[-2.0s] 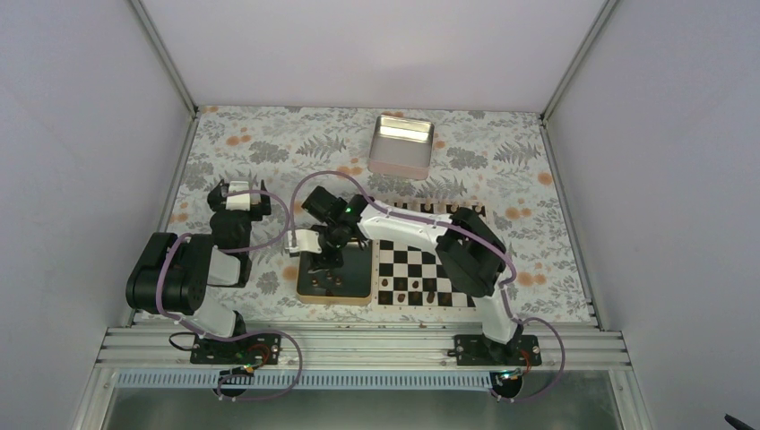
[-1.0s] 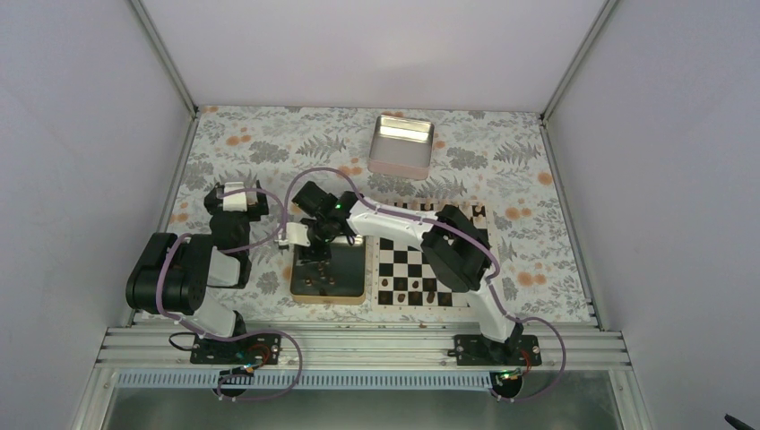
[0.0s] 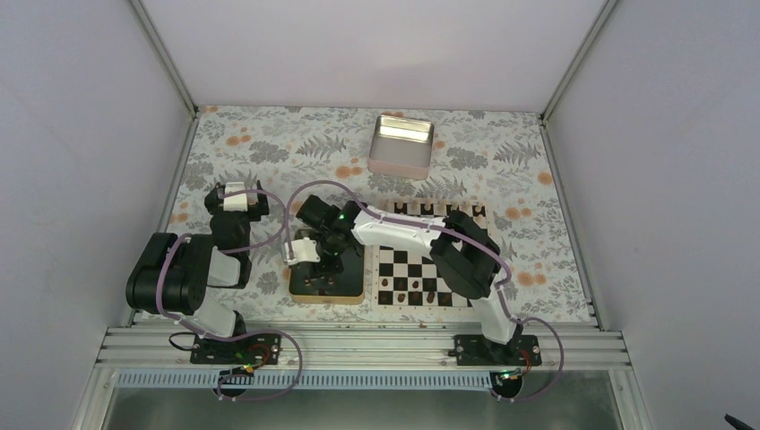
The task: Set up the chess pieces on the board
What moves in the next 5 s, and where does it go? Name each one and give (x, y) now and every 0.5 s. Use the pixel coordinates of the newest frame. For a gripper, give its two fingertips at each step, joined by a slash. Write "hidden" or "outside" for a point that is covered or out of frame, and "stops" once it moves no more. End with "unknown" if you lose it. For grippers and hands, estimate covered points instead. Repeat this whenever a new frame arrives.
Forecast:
robot's right gripper: (312, 279)/(310, 267) (310, 280)/(307, 268) (307, 282)/(304, 270) (307, 284)/(304, 275) (306, 282)/(305, 277) (312, 257)/(311, 252) (391, 212)/(393, 207) (471, 253)/(473, 248) (488, 274)/(490, 270) (489, 295)/(490, 291) (491, 302)/(491, 297)

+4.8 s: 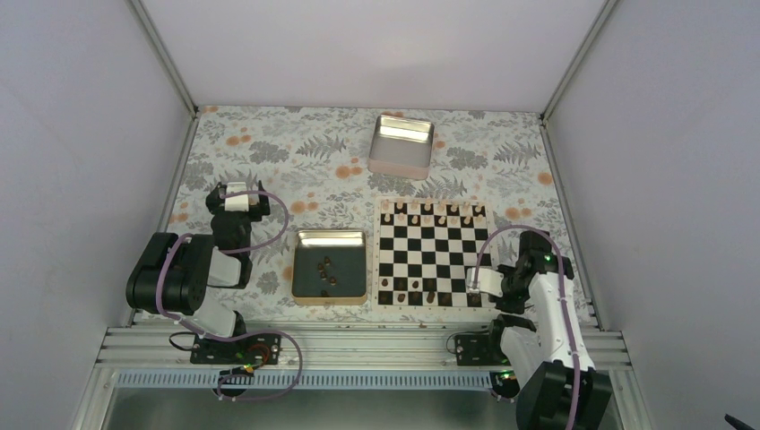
robot's right gripper: (491, 300)/(492, 295) (489, 304)/(489, 299) (489, 300)/(489, 295) (488, 303)/(488, 294) (489, 304)/(490, 292) (490, 280)/(491, 265) (440, 234)/(439, 219) (353, 254)/(348, 241) (329, 280)/(323, 269) (326, 290)/(320, 281) (326, 293)/(321, 285)

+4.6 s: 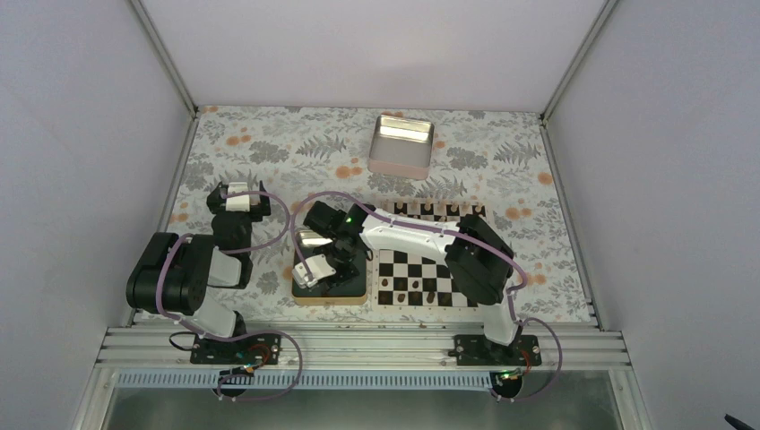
robot's right gripper: (325, 291)/(320, 282) (327, 294)/(321, 286) (326, 294)/(321, 288) (323, 293)/(320, 289) (314, 271)/(312, 268) (313, 267)/(311, 264) (358, 240)/(357, 235) (428, 260)/(428, 256) (462, 275)/(462, 271) (465, 291)/(465, 286) (464, 297)/(463, 291)

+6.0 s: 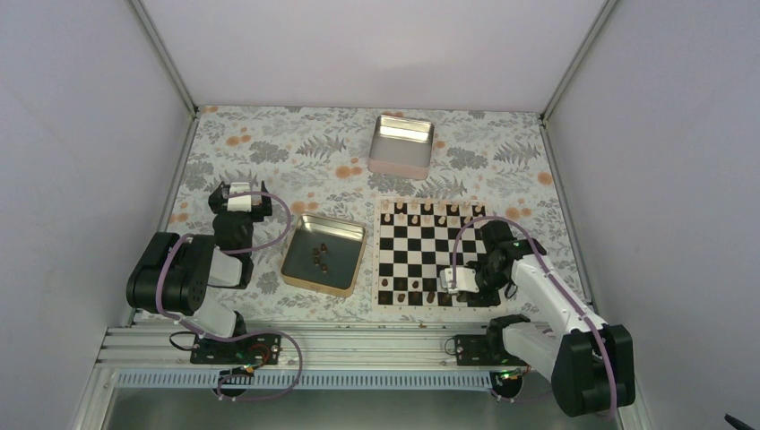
robot's right gripper: (463, 300)/(462, 292) (464, 301)/(462, 289) (443, 233)/(442, 218) (359, 244)/(356, 232) (328, 244)/(325, 233) (322, 251)/(319, 240) (322, 254)/(320, 247) (324, 250)/(323, 246) (356, 218)/(356, 213) (433, 250)/(433, 246) (440, 275)/(440, 271)

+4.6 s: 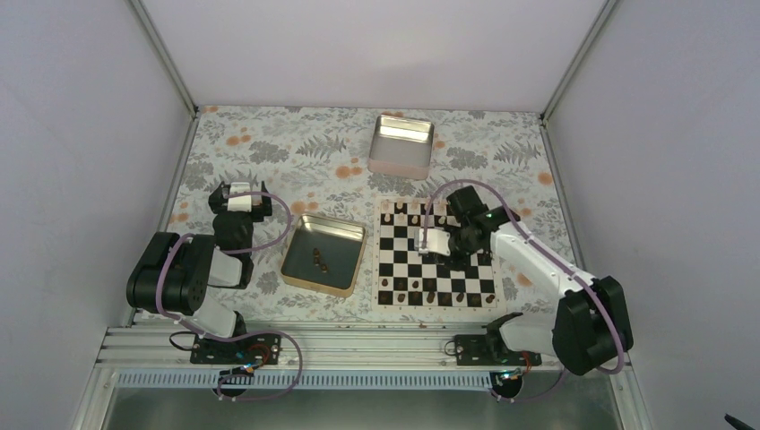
robot's right gripper: (437, 261)/(437, 257) (441, 278)/(441, 274) (443, 284)/(442, 280) (443, 286)/(443, 282) (445, 288)/(444, 277) (437, 254)/(437, 241) (355, 237)/(351, 223) (320, 247)/(318, 234) (317, 250)/(314, 238) (317, 253)/(314, 243) (314, 257)/(313, 254)

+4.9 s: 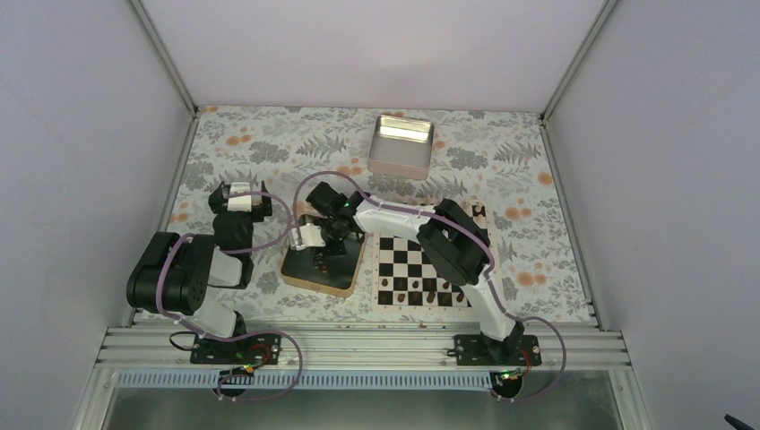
dark brown pawn: (316, 252) hidden hidden hidden hidden hidden hidden (460, 284) stops
robot's right gripper: (314, 258)/(313, 252) (320, 244)/(319, 240) (415, 208)/(416, 204) (459, 264)/(459, 260) (456, 280)/(457, 277) (457, 286)/(457, 282) (457, 288)/(457, 283) (456, 281)/(456, 277) stops

